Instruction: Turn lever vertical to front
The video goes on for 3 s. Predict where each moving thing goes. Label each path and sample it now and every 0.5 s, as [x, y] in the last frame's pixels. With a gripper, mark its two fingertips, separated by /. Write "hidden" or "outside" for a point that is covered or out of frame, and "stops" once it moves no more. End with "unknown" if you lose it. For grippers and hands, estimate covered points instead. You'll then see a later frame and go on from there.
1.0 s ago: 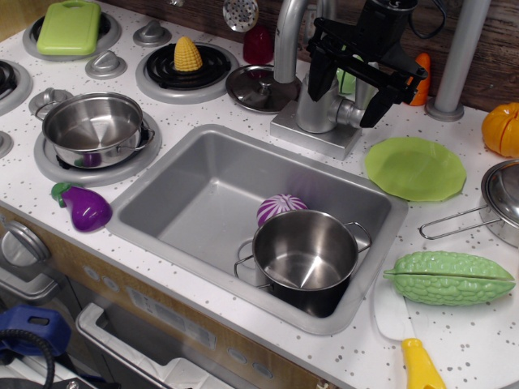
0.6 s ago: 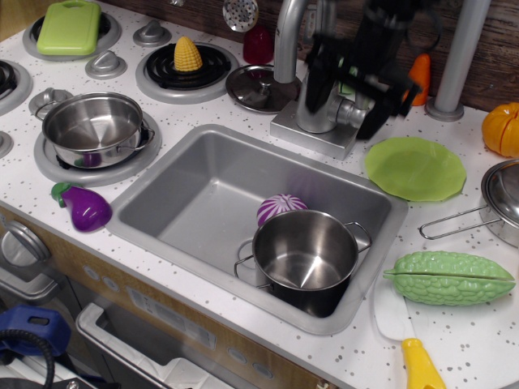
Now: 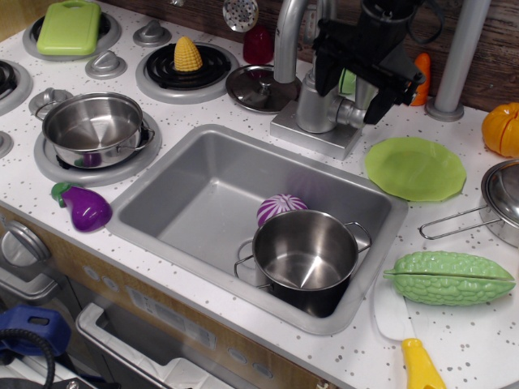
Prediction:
grey faucet lever: [362, 95] [362, 95] [362, 95] [358, 100] [355, 106] [350, 118] [349, 122]
black robot gripper: [322, 95]/[370, 123] [337, 66]/[385, 92] [347, 62]/[395, 86] [345, 77]/[382, 94] [344, 92]/[370, 103] [335, 123]/[358, 131] [332, 131]/[355, 139]

